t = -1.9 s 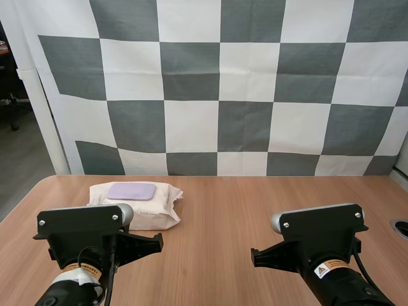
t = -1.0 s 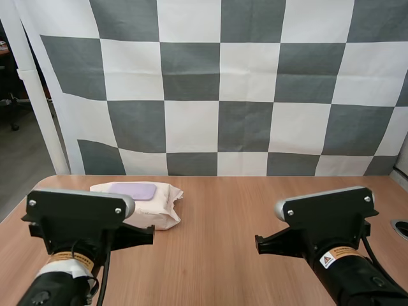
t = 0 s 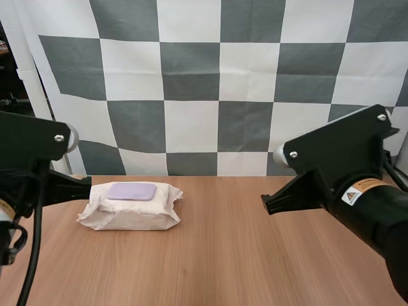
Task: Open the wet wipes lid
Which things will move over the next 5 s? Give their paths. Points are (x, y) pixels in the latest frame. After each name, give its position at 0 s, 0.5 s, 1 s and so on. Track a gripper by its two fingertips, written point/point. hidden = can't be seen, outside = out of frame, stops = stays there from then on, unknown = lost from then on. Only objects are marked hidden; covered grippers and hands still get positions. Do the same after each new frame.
robot's left gripper: (21, 153)/(21, 153) (59, 166)/(59, 166) (24, 170)/(24, 170) (62, 189)/(62, 189) (79, 203)/(81, 204) (65, 205)/(98, 214) (65, 202)/(95, 211) (73, 202)/(101, 212) (87, 200)/(114, 210) (100, 216)/(104, 218) (97, 209)/(97, 209)
robot's right gripper: (298, 161)/(298, 161) (259, 177)/(259, 177) (256, 177)/(256, 177) (243, 194)/(243, 194) (230, 203)/(249, 187) (226, 204)/(249, 184) stops

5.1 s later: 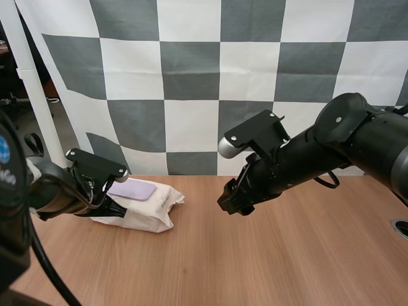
robot's left gripper: (95, 203)/(95, 203) (81, 172)/(93, 176) (74, 180)/(106, 192) (77, 188)/(108, 198) (44, 111)/(79, 117) (78, 148)/(80, 149) (79, 173)/(79, 173) (78, 196)/(78, 196) (84, 188)/(84, 188) (84, 176)/(84, 176) (92, 150)/(92, 150)

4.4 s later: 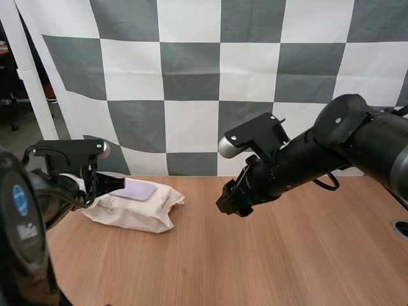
wet wipes pack with purple lid: (133, 205) (133, 205) (133, 205) (133, 205) (133, 205) (133, 205) (136, 204) (140, 202) (155, 203) (181, 210) (195, 216)
robot's left gripper: (91, 180)/(91, 180) (91, 149)/(91, 149) (82, 186)/(82, 186) (75, 203)/(75, 203) (111, 207)/(114, 207) (90, 196)/(118, 201) (99, 198)/(124, 202) (116, 195)/(124, 196) (141, 194)/(141, 194) (172, 215)/(172, 215) (187, 220)/(187, 220)
robot's right gripper: (222, 206)/(247, 188) (221, 205)/(247, 188) (220, 206)/(246, 190) (219, 208)/(245, 191) (219, 210)/(245, 193) (219, 210)/(245, 193) (219, 210)/(245, 193) (219, 210)/(245, 194) (219, 210)/(245, 194) (220, 206)/(245, 188) (213, 223)/(224, 194)

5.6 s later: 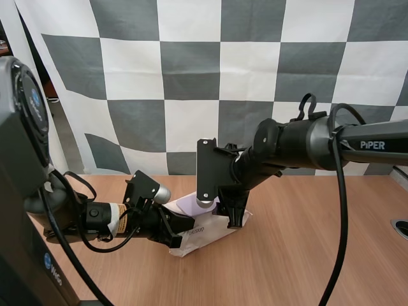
wet wipes pack with purple lid: (203, 222) (205, 224) (204, 224) (203, 224) (202, 223) (201, 222) (201, 222) (200, 221) (197, 216) stops
robot's left gripper: (192, 224)/(193, 225) (195, 224)/(195, 224) (195, 224)/(195, 224) (193, 225)/(193, 225) (192, 226)/(193, 226) (193, 226)/(193, 226) (193, 226)/(193, 226) (187, 223)/(198, 231) (162, 178)/(181, 193) (148, 100)/(149, 100) (221, 89)/(221, 89)
robot's right gripper: (218, 212)/(218, 181) (215, 210)/(215, 187) (214, 218)/(214, 196) (214, 210)/(214, 200) (214, 195)/(214, 195) (202, 177)/(202, 177) (198, 184)/(198, 184) (203, 157)/(203, 157) (252, 128)/(252, 128) (270, 78)/(270, 78) (277, 89)/(277, 89)

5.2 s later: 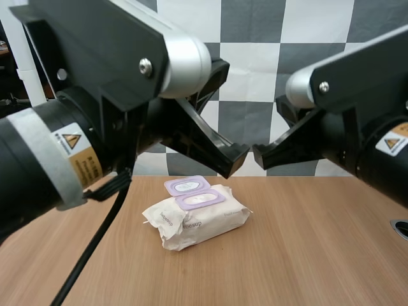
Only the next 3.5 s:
robot's left gripper: (219, 74)/(219, 74) (161, 112)/(161, 112) (119, 185)/(119, 185) (75, 196)/(75, 196) (71, 212)/(72, 212) (90, 220)/(90, 220) (102, 220)/(102, 220) (107, 220)/(107, 220)
robot's right gripper: (283, 102)/(283, 102) (290, 140)/(290, 140) (284, 192)/(284, 192) (276, 224)/(276, 224) (278, 229)/(278, 229) (278, 229)/(278, 229) (281, 229)/(281, 229) (284, 229)/(284, 229)

